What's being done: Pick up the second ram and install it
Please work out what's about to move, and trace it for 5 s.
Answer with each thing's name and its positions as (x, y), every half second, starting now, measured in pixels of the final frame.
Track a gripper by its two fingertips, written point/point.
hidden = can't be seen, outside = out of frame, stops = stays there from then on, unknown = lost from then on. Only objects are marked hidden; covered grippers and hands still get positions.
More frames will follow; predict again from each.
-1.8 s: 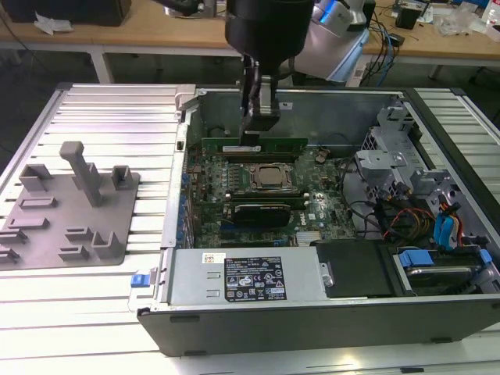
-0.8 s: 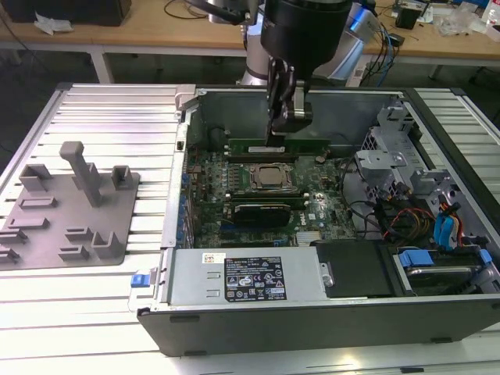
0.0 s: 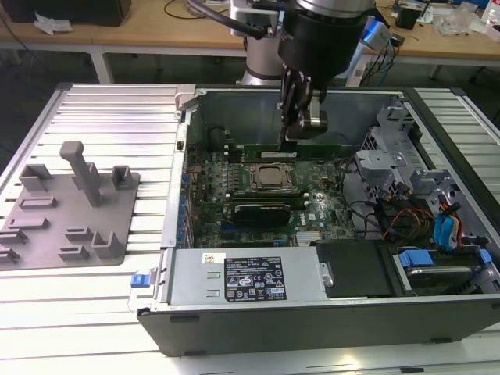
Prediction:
green RAM stick: (292, 152) (298, 156) (303, 160) (300, 164) (296, 167) (294, 167) (291, 168) (289, 168) (287, 166) (284, 166) (280, 165)
gripper: (282, 160)/(282, 160) (291, 164)/(291, 164) (295, 168)/(295, 168) (292, 171)/(292, 171) (288, 175)/(288, 175) (287, 178)/(287, 178) (285, 178)/(285, 178) (282, 177)/(282, 177) (279, 173)/(279, 173) (277, 173)/(277, 173) (274, 172)/(274, 172)

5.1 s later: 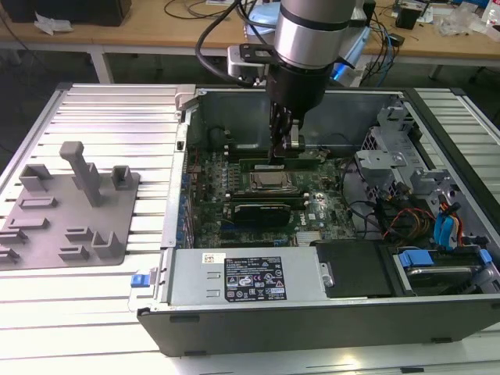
green RAM stick: (280, 165) (279, 164) (278, 163) (277, 165) (276, 167) (274, 169) (273, 171) (271, 173) (270, 176) (269, 178) (268, 180)
gripper: (273, 172)/(273, 172) (270, 170)/(270, 170) (270, 170)/(270, 170) (270, 170)/(270, 170) (269, 171)/(269, 171) (267, 176)/(267, 176) (265, 178)/(265, 178) (263, 179)/(263, 179) (262, 181)/(262, 181) (260, 185)/(260, 185) (260, 186)/(260, 186)

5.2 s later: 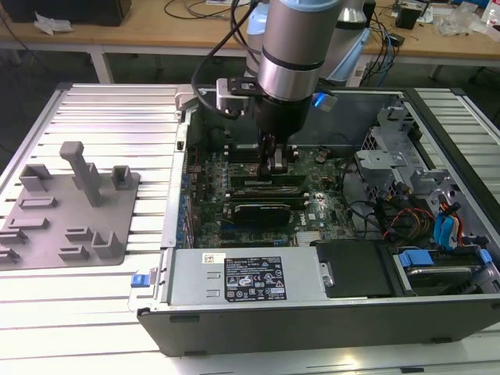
green RAM stick: (268, 180) (268, 182) (268, 184) (268, 186) (268, 187) (268, 187) stops

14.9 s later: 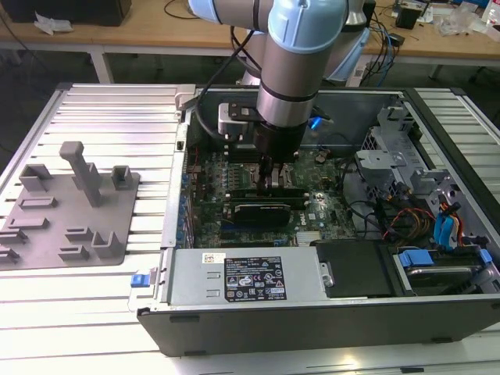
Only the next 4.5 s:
gripper: (259, 201)/(259, 201) (259, 197)/(260, 200) (260, 191)/(260, 194) (268, 190)/(268, 193) (268, 190)/(269, 193) (269, 191)/(269, 191) (268, 191)/(268, 191) (268, 191)/(268, 191) (269, 191)/(269, 191) (283, 190)/(283, 190)

